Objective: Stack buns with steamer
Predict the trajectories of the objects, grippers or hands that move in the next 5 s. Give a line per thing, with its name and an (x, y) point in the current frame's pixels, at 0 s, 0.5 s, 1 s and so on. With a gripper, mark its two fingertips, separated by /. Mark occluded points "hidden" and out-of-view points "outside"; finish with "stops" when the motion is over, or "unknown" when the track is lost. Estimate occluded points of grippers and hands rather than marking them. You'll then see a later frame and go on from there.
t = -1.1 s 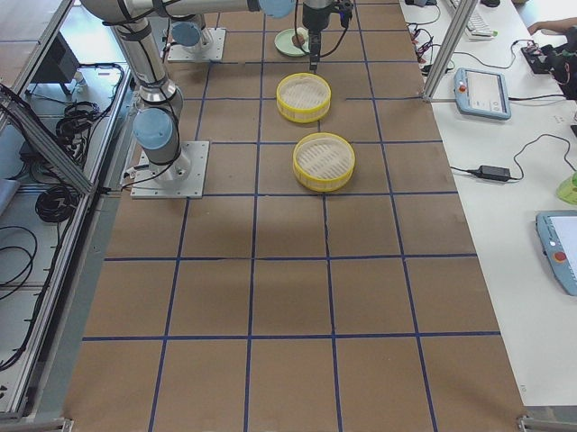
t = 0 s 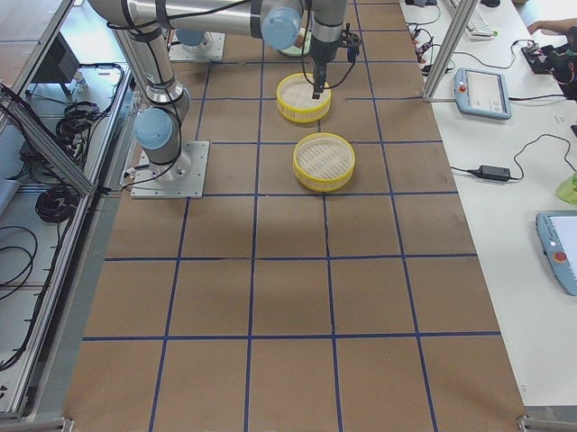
yellow steamer basket: (324, 162) (324, 162) (324, 162) (324, 161) (325, 155) (325, 146) (320, 132) (317, 119) (314, 106) (313, 89) (308, 85)
white bun: hidden hidden hidden (302, 32) (307, 26) (310, 23) hidden hidden hidden hidden hidden
right gripper: (316, 99)/(316, 95) (322, 130)/(322, 125) (328, 161)/(327, 156) (333, 187)/(332, 181) (333, 179)/(332, 175) (331, 169)/(331, 165) (327, 154)/(327, 151) (324, 141)/(324, 138) (322, 127)/(322, 123) (317, 107)/(317, 104) (313, 103)/(313, 99)
left gripper: outside outside outside (302, 34)/(302, 30) (307, 27)/(307, 23) (312, 30)/(312, 26) (315, 47)/(315, 42) (314, 55)/(314, 50) (312, 54)/(312, 50) (314, 40)/(314, 35) (307, 39)/(307, 34)

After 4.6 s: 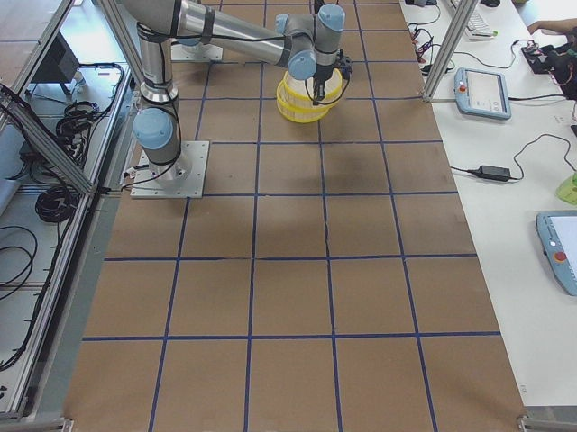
right gripper: (316, 104)/(316, 101) (312, 103)/(312, 99) (309, 102)/(309, 98) (309, 104)/(309, 99) (309, 105)/(309, 100) (311, 89)/(311, 84) (314, 72)/(314, 67) (313, 70)/(313, 66) stops
left gripper: (315, 38)/(315, 33) (306, 39)/(306, 34) (300, 39)/(300, 34) (304, 36)/(304, 32) (308, 33)/(308, 29) (311, 41)/(311, 37) (314, 50)/(314, 45) outside outside outside outside

